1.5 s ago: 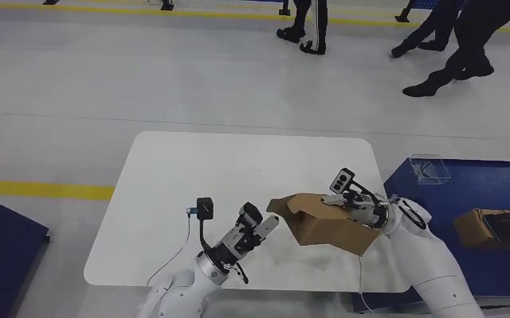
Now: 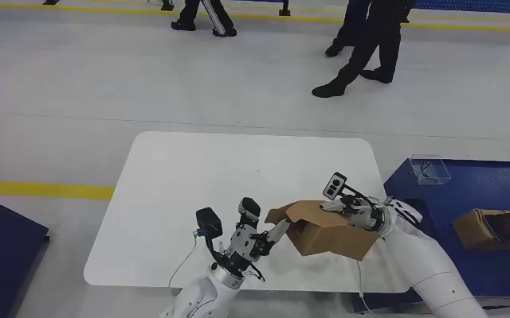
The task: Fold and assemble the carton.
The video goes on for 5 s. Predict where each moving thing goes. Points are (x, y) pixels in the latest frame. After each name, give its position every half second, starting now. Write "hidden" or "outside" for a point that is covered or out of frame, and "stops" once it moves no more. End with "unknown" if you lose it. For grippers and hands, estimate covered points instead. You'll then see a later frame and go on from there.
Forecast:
brown cardboard carton: (328, 227) (328, 228) (328, 228) (329, 228) (327, 225) (327, 226) (329, 230) (333, 236) (332, 241) (333, 240) (332, 235)
robot's left gripper: (268, 213) (274, 210) (280, 211) (281, 211) (272, 210) (244, 210) (265, 214) (274, 224) (282, 232) (291, 231) (261, 223)
robot's right gripper: (326, 209) (325, 211) (325, 212) (325, 209) (326, 204) (325, 204) (326, 209) (325, 215) (325, 218) (322, 222) (326, 209)

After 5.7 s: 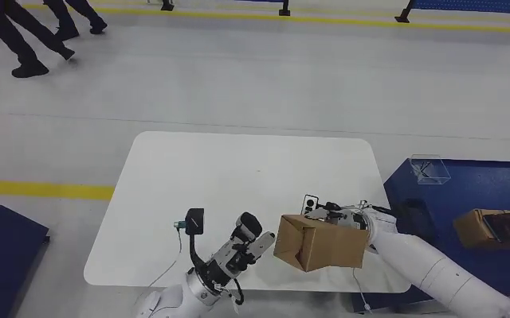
brown cardboard carton: (320, 242) (323, 250) (324, 247) (318, 243) (309, 240) (301, 236) (290, 238) (278, 241) stops
robot's left gripper: (261, 229) (276, 252) (273, 239) (258, 226) (257, 225) (257, 225) (257, 225) (254, 225) (242, 234) (247, 240) (249, 238)
robot's right gripper: (312, 218) (314, 223) (314, 224) (312, 213) (294, 193) (316, 225) (309, 197) (309, 183) (314, 207) (312, 237) (299, 244)

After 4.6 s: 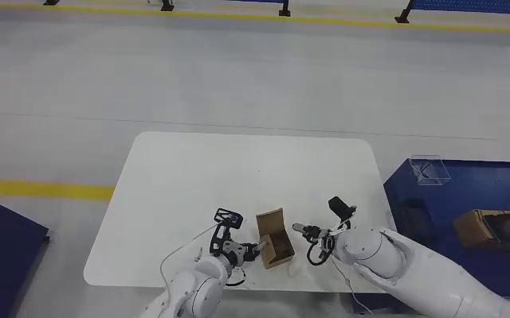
robot's left gripper: (247, 239) (250, 238) (254, 236) (257, 211) (264, 202) (272, 214) (282, 226) (288, 236) (291, 243) (288, 232) (291, 240)
robot's right gripper: (310, 238) (298, 245) (296, 242) (296, 235) (313, 267) (315, 260) (318, 253) (318, 251) (315, 252) stops

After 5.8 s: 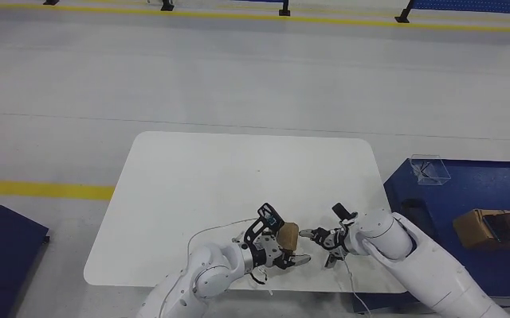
robot's left gripper: (294, 243) (294, 242) (293, 243) (294, 243) (293, 239) (270, 224) (267, 231) (269, 234) (269, 237) (271, 239) (271, 241)

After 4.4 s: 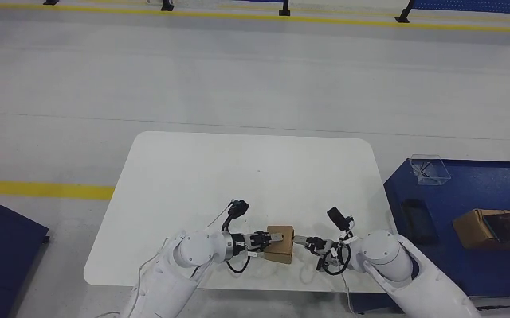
robot's left gripper: (271, 239) (271, 241) (271, 242) (270, 232) (279, 232) (280, 248) (277, 243) (279, 245) (280, 240) (277, 231) (277, 240)
robot's right gripper: (308, 251) (307, 251) (306, 248) (305, 254) (306, 248) (319, 230) (324, 231) (332, 228) (334, 227) (333, 227) (342, 221)

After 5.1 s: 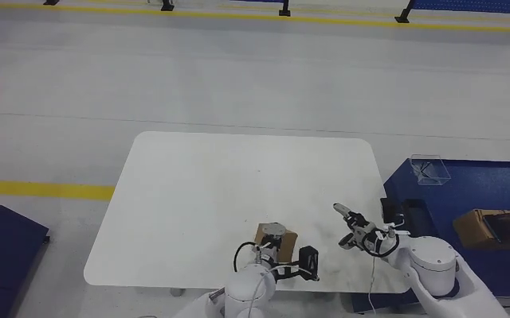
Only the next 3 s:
brown cardboard carton: (276, 243) (283, 246) (290, 248) stops
robot's left gripper: (276, 246) (283, 253) (296, 242) (307, 238) (298, 238) (299, 240) (296, 243)
robot's right gripper: (341, 223) (341, 228) (334, 233) (343, 218) (346, 216) stops

